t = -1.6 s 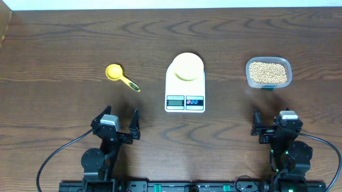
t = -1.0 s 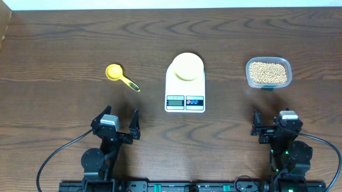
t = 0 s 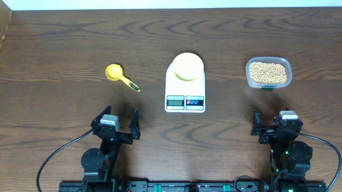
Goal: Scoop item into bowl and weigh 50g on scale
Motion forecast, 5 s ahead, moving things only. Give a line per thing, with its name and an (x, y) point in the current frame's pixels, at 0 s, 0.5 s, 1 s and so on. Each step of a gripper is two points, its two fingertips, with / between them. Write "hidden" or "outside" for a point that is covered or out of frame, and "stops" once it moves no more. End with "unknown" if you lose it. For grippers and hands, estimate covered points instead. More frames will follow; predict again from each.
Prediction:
robot's left gripper: (111, 106)/(137, 111) (111, 106)/(137, 111) (111, 106)/(137, 111) (111, 106)/(137, 111) (113, 107)/(138, 111) (112, 101)/(136, 105) (99, 46)/(129, 51) (87, 70)/(115, 64) (78, 59)/(108, 55) (80, 69)/(104, 61) (85, 73)/(107, 65)
robot's right gripper: (256, 111)/(285, 110) (256, 111)/(285, 110) (256, 111)/(285, 110) (256, 111)/(285, 110) (257, 108)/(287, 107) (277, 88)/(314, 90) (273, 32)/(312, 24) (245, 43)/(271, 29) (252, 27)/(272, 19) (242, 41)/(257, 40) (234, 59)/(249, 58)

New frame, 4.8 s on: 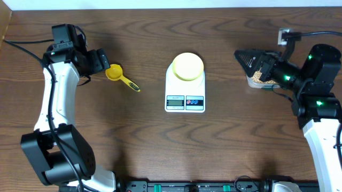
yellow measuring scoop: (121, 76) (120, 76) (120, 76) (120, 76) (120, 78) (120, 78) (121, 78) (122, 79) (122, 66) (140, 58) (168, 55)
robot's left gripper: (83, 70)/(106, 62) (87, 80)/(109, 73) (90, 76)/(109, 71) (92, 71)/(105, 68) (101, 71)/(114, 68) (104, 70)/(116, 68) (108, 73)/(113, 72) (111, 74)/(111, 74) (103, 64)/(104, 63) (130, 60)/(131, 59) (165, 57)/(166, 57)
robot's right gripper: (235, 54)/(250, 53) (234, 60)/(249, 60) (228, 64)/(243, 63) (226, 65)/(241, 63) (227, 64)/(243, 62) (227, 63)/(243, 62) (227, 63)/(243, 62) (228, 63)/(244, 63) (232, 62)/(252, 63) (234, 61)/(256, 62) (225, 58)/(239, 54)

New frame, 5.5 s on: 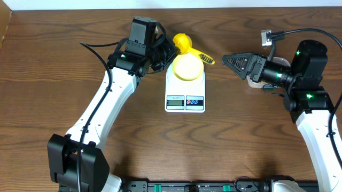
yellow measuring scoop: (190, 48) (203, 47) (206, 50) (210, 51) (209, 50) (210, 48) (231, 47) (247, 50) (257, 53) (263, 55) (265, 57)
robot's left gripper: (178, 49)/(179, 48) (193, 50)/(193, 50) (198, 53)/(198, 52) (200, 53)/(200, 53) (199, 53)/(200, 52) (195, 53)/(202, 49) (181, 61)/(192, 61) (177, 94)/(192, 101) (188, 98)/(200, 106) (191, 99)/(202, 107) (192, 107)/(203, 115)
robot's right gripper: (223, 58)/(231, 59) (217, 62)/(225, 60) (218, 61)/(226, 57) (218, 58)/(219, 58) (220, 57)/(220, 57) (222, 54)/(222, 54) (232, 56)/(232, 56) (259, 50)/(259, 50) (262, 57)/(262, 57) (264, 57)/(264, 57) (266, 60)/(266, 60)

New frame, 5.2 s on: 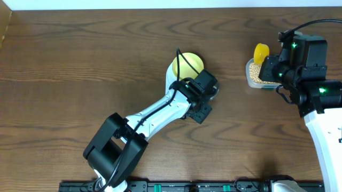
yellow measuring scoop: (265, 58) (264, 60) (265, 60) (265, 61) (265, 61) (265, 61) (265, 61) (265, 60) (265, 60) (266, 60) (271, 61)
robot's left gripper: (193, 107)/(204, 116) (191, 105)/(202, 113) (190, 105)/(201, 113) (190, 103)/(201, 111) (190, 102)/(200, 110) (190, 102)/(200, 110) (189, 102)/(200, 110) (189, 102)/(200, 110) (187, 104)/(198, 112) (180, 99)/(194, 107) (150, 110)/(172, 117)

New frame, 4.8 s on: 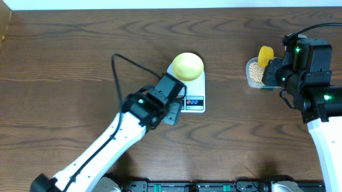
yellow measuring scoop: (268, 60) (276, 62) (281, 64) (281, 67) (285, 71) hidden hidden hidden hidden hidden hidden
robot's left gripper: (157, 105)/(175, 111) (152, 115)/(176, 123) (150, 118)/(174, 126) (149, 112)/(173, 122) (153, 101)/(178, 111) stops
robot's right gripper: (270, 63)/(270, 63) (276, 65)/(276, 65) (281, 68)/(281, 68) (280, 73)/(280, 73) (286, 78)/(286, 78) (284, 76)/(284, 76) (283, 71)/(283, 71) (282, 70)/(282, 70) (279, 72)/(279, 72) (273, 76)/(273, 76) (274, 79)/(274, 79)

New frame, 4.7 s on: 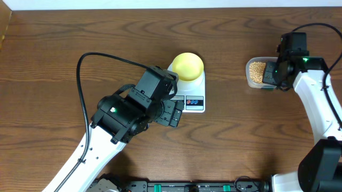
yellow measuring scoop: hidden hidden hidden (267, 74) (269, 74) (272, 73) (271, 70) (260, 64) (237, 56) (218, 52) (207, 54)
robot's right gripper: (274, 77)/(274, 77) (271, 82)/(271, 82) (267, 86)/(267, 86) (264, 83)/(264, 83) (269, 82)/(269, 82) (273, 83)/(273, 83) (274, 81)/(274, 81) (270, 76)/(270, 76) (254, 69)/(254, 69) (220, 63)/(220, 63) (206, 67)/(206, 67)

